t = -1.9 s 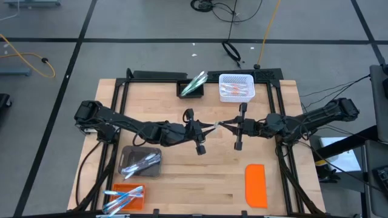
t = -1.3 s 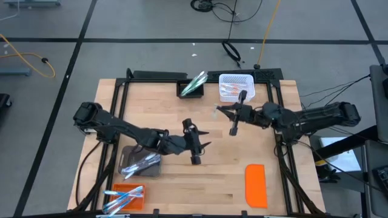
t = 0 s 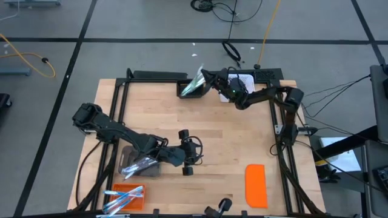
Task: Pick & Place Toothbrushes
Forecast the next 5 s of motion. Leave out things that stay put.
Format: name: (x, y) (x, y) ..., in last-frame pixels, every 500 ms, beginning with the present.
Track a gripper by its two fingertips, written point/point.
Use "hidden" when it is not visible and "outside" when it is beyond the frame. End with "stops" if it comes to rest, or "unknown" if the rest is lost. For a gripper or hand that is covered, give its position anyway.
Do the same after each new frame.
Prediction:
green toothbrush in clear wrapper: (198, 78) (197, 79) (195, 80) (194, 80) (194, 81) (193, 82) (194, 83) (194, 85) (195, 86) (196, 87) (198, 88)
robot's right gripper: (202, 70)/(202, 70) (200, 72)/(200, 72) (199, 74)/(199, 74) (197, 75)/(197, 75) (196, 77)/(197, 76) (195, 79)/(198, 77) (194, 83)/(198, 80) (193, 89)/(197, 85) (192, 94)/(197, 88) (193, 92)/(199, 85) (194, 95)/(199, 88)

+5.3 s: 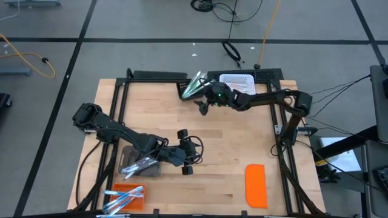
robot's left gripper: (201, 146)/(202, 154) (202, 140)/(204, 148) (196, 127)/(198, 135) (175, 116)/(178, 123) (160, 116)/(162, 122) (156, 115)/(158, 122) stops
robot's right gripper: (193, 100)/(198, 92) (206, 117)/(209, 106) (229, 128)/(230, 116) (236, 133)/(236, 121) (237, 133)/(238, 121) (240, 134)/(240, 122) (239, 136)/(240, 124) (240, 134)/(240, 122) (243, 123)/(246, 112) stops

